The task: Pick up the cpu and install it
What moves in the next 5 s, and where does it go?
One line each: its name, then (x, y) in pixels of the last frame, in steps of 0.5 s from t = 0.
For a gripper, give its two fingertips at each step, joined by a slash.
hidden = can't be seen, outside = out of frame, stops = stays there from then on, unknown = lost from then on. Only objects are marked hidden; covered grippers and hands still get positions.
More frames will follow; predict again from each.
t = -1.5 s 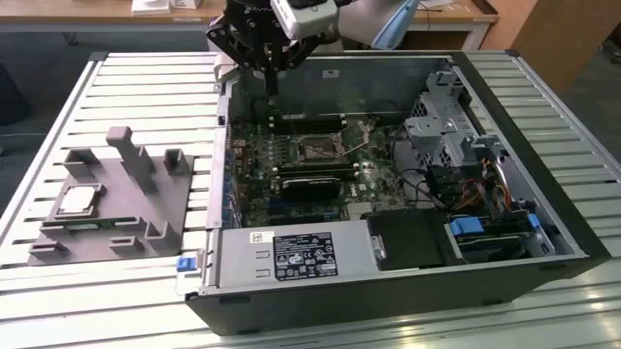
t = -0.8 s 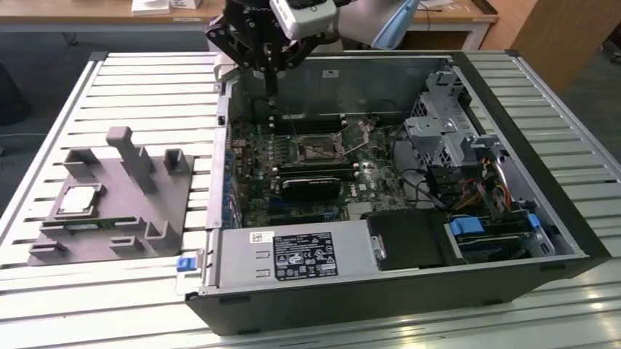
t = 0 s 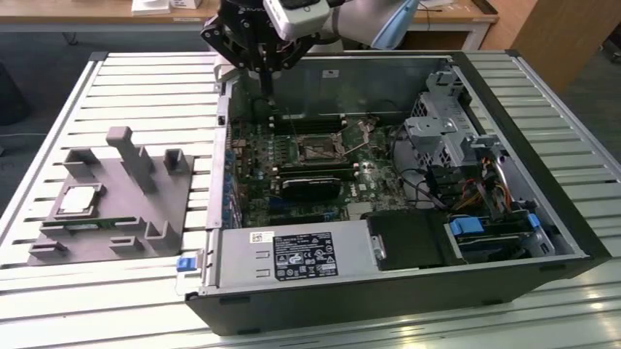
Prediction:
gripper: (268, 122)/(268, 122) (265, 123)/(265, 123) (262, 123)/(262, 123) (259, 124)/(258, 124) (256, 124)/(255, 124) (253, 125)/(252, 125) (250, 125)/(249, 125) (247, 126)/(247, 126) (244, 126)/(244, 126) (242, 126)/(241, 126) (239, 127)/(239, 127)

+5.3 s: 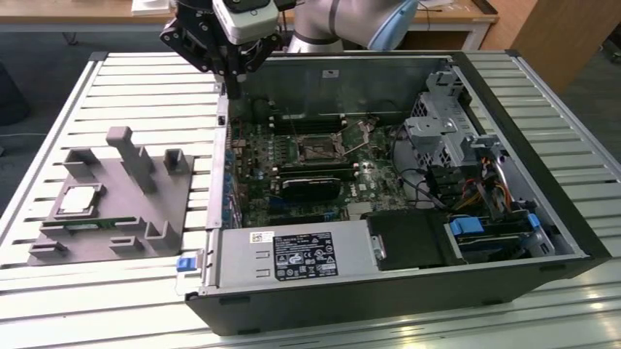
gripper: (238, 127)/(237, 127) (235, 128)/(235, 128) (232, 128)/(232, 128) (229, 129)/(228, 129) (225, 129)/(225, 129) (222, 130)/(221, 130) (218, 130)/(218, 130) (215, 131)/(214, 131) (211, 131)/(211, 131) (208, 132)/(208, 132) (205, 132)/(204, 132)

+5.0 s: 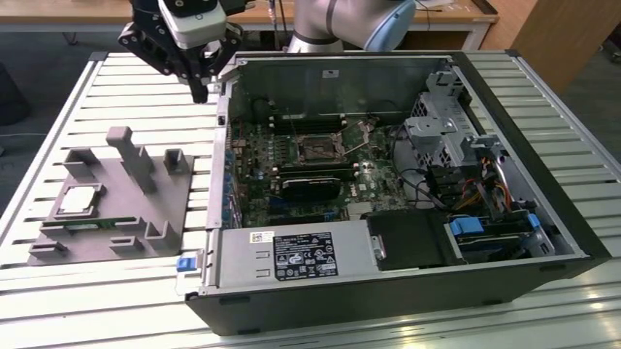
gripper: (205, 132)/(204, 132) (203, 133)/(202, 133) (200, 133)/(200, 133) (198, 134)/(197, 134) (195, 134)/(194, 134) (192, 135)/(191, 135) (189, 135)/(189, 135) (186, 136)/(186, 136) (184, 136)/(184, 136) (181, 137)/(181, 137) (179, 137)/(179, 137)

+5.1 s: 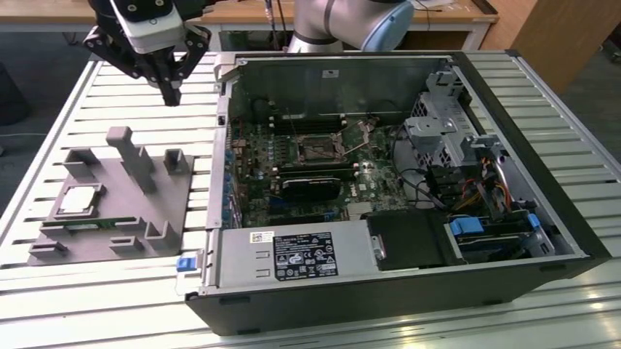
gripper: (179, 137)/(178, 137) (176, 138)/(176, 138) (174, 138)/(173, 138) (171, 138)/(171, 139) (169, 139)/(168, 139) (166, 139)/(166, 139) (164, 140)/(164, 140) (162, 140)/(161, 140) (159, 141)/(159, 141) (157, 141)/(156, 141) (154, 142)/(154, 142)

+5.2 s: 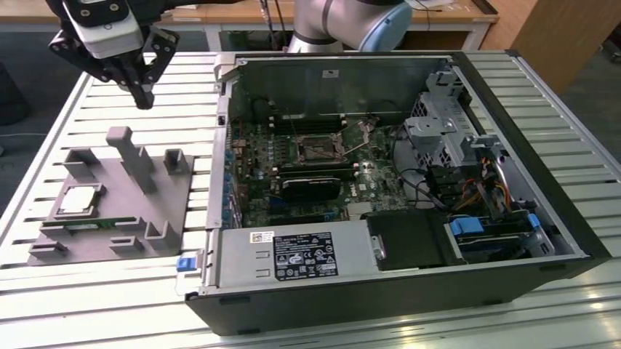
gripper: (153, 142)/(153, 142) (151, 142)/(150, 142) (148, 143)/(148, 143) (146, 143)/(145, 143) (142, 144)/(141, 144) (132, 145)/(131, 145) (121, 146)/(121, 146) (107, 148)/(106, 148) (91, 150)/(91, 150) (78, 152)/(77, 152) (67, 154)/(66, 154)

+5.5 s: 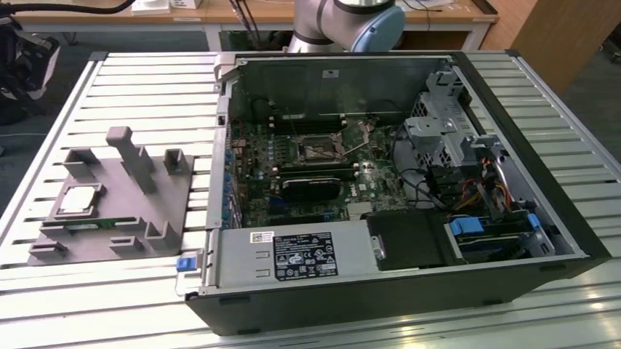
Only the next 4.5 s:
gripper: (55, 156)/(54, 156) (43, 157)/(42, 157) (29, 159)/(29, 159) (25, 160)/(25, 160) (27, 164)/(26, 165) (30, 170)/(30, 170) (34, 176)/(33, 176) (42, 180)/(34, 181) (55, 183)/(28, 185) (64, 186)/(25, 189)

